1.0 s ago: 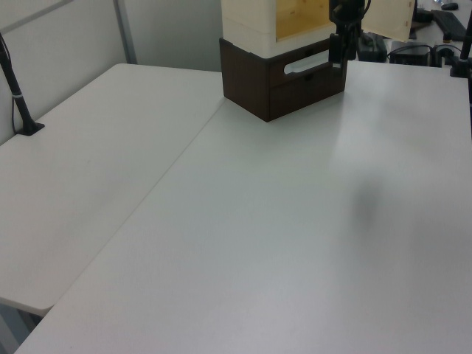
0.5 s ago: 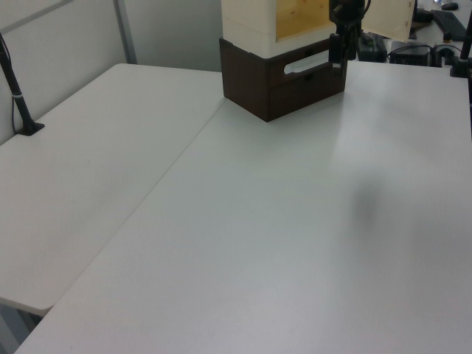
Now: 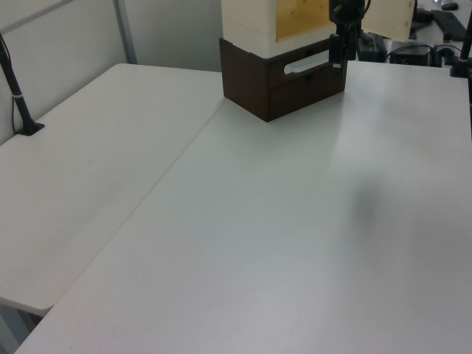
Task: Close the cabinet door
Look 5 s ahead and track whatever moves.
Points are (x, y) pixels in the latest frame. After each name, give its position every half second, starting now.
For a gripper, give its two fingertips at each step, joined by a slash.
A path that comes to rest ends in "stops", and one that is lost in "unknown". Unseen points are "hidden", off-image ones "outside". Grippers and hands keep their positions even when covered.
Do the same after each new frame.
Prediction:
cream cabinet door: (377, 13) (377, 13) (377, 13) (377, 13) (377, 13) (377, 13) (377, 13) (377, 13) (377, 13) (372, 15) (342, 20)
gripper: (351, 60)/(339, 76) (347, 69)/(343, 75) (345, 56)/(344, 56) (348, 19)/(348, 19) outside outside outside outside outside outside outside

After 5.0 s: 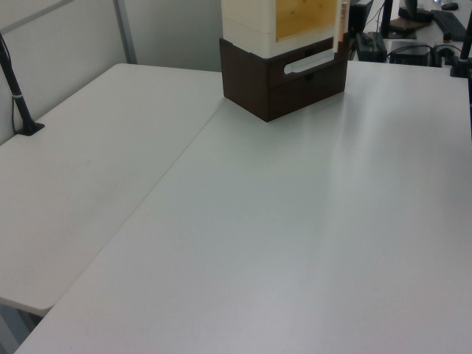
cream cabinet door: (341, 20) (323, 18) (312, 16) (309, 15) stops
gripper: outside outside outside outside outside outside (305, 9)/(305, 9) (318, 44)/(318, 44) (334, 52)/(333, 57) (338, 53)/(333, 69) (339, 54)/(331, 71)

